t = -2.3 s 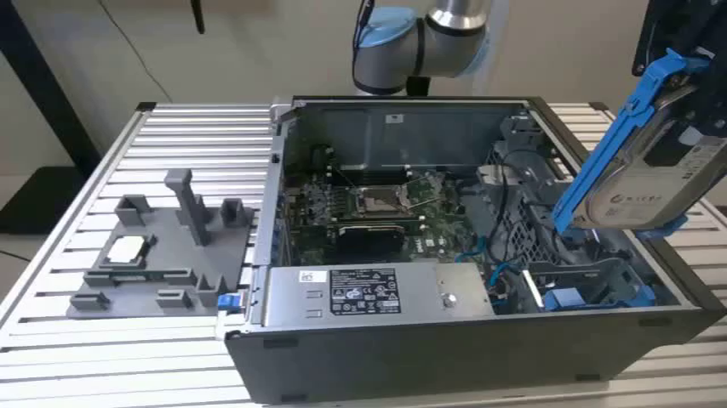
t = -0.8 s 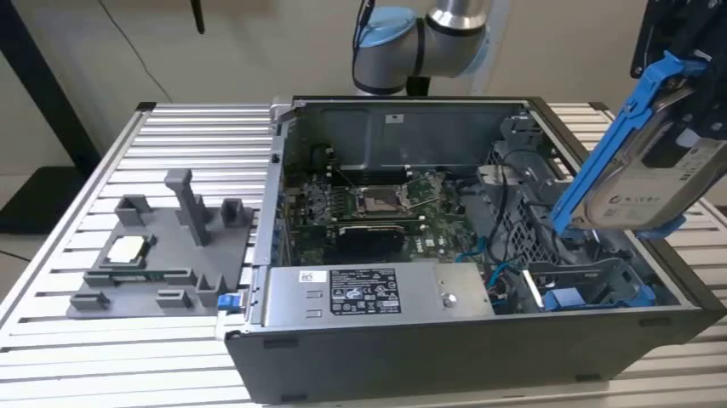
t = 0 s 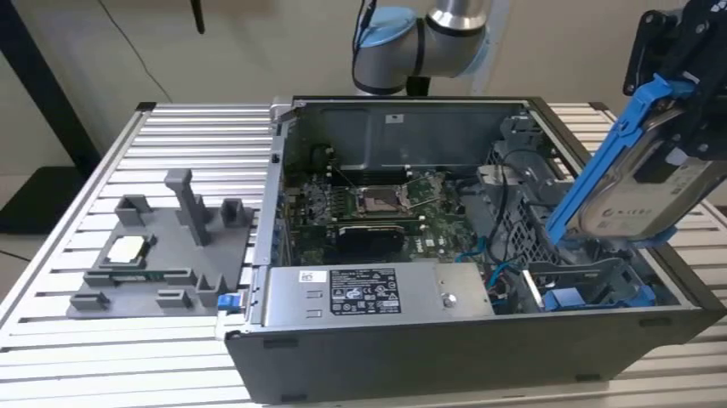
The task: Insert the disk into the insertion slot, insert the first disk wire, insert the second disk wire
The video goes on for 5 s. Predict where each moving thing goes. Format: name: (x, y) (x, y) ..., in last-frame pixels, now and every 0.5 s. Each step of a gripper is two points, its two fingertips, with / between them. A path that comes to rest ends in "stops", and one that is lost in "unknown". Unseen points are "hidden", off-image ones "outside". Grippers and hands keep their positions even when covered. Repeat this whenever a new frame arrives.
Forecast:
hard disk in blue caddy: (651, 170) (645, 179) (640, 189) (635, 198) (630, 207) (625, 214) (620, 221) (615, 227) (611, 233) (607, 237) (603, 242)
gripper: (628, 161)/(645, 179) (623, 170)/(640, 188) (621, 178)/(638, 197) (621, 188)/(638, 207) (616, 196)/(633, 215) (612, 204)/(628, 223) (607, 211)/(623, 230) (601, 217)/(616, 236) (596, 219)/(610, 238) (591, 224)/(605, 242) (587, 230)/(600, 248)

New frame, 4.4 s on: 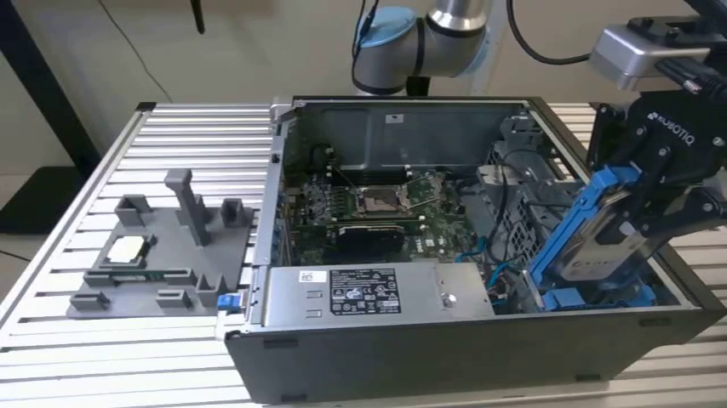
hard disk in blue caddy: (608, 236) (604, 241) (602, 245) (600, 249) (599, 253) (598, 257) (597, 259) (596, 257) (594, 255) (593, 253) (589, 258)
gripper: (592, 222)/(606, 241) (588, 229)/(601, 247) (586, 231)/(600, 250) (586, 231)/(599, 250) (585, 228)/(602, 252) (587, 218)/(610, 248) (583, 214)/(608, 249) (577, 206)/(609, 252) (579, 213)/(599, 244) stops

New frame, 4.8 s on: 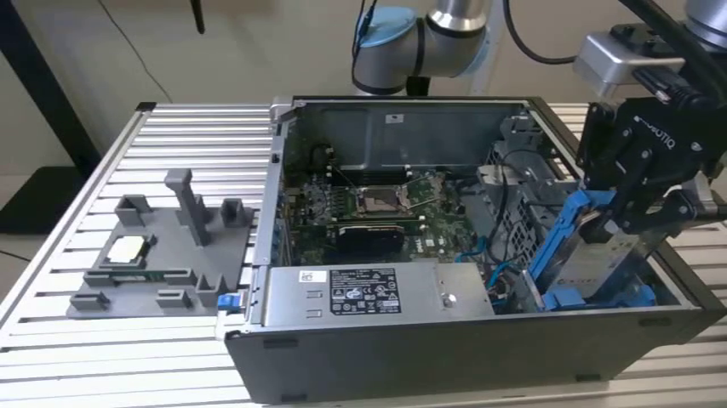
hard disk in blue caddy: (592, 252) (585, 266) (578, 281) (572, 296) stops
gripper: (581, 218)/(593, 237) (584, 207)/(601, 234) (593, 193)/(612, 219) (596, 191)/(615, 217) (595, 191)/(614, 217) (593, 194)/(613, 220) (589, 198)/(610, 223) (585, 202)/(607, 226) (581, 204)/(604, 228) (578, 204)/(601, 227) (579, 208)/(593, 222)

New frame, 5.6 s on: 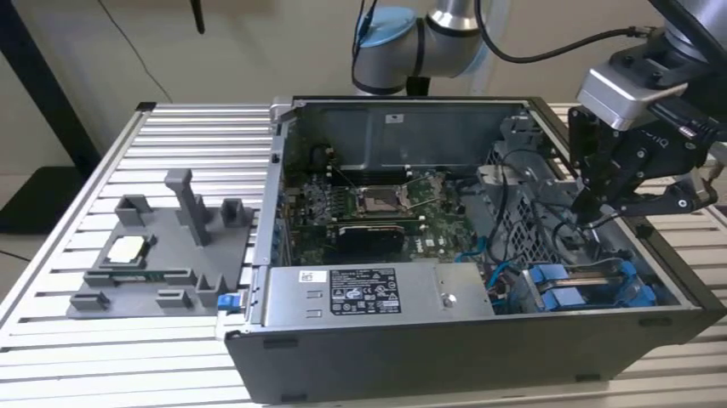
gripper: (581, 211)/(588, 219) (585, 216)/(592, 224) (584, 220)/(591, 228) (577, 223)/(584, 231) (575, 228)/(581, 235) (575, 232)/(580, 239) (575, 233)/(581, 241) (576, 233)/(581, 241) (576, 233)/(582, 241) (579, 235)/(585, 242) (582, 236)/(587, 244)

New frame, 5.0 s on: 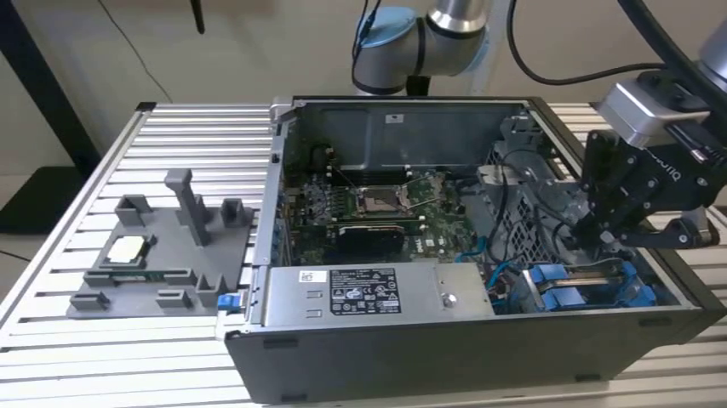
black disk cable: (561, 222) (561, 222) (562, 223) (562, 223) (566, 223) (570, 223) (570, 223) (573, 223) (577, 224) (581, 224) (585, 224)
gripper: (582, 236)/(587, 244) (583, 238)/(588, 246) (581, 240)/(586, 247) (584, 241)/(588, 249) (588, 241)/(592, 249) (592, 241)/(597, 249) (593, 241)/(598, 249) (596, 242)/(601, 250) (601, 246)/(606, 254) (601, 250)/(606, 258) (602, 253)/(607, 260)

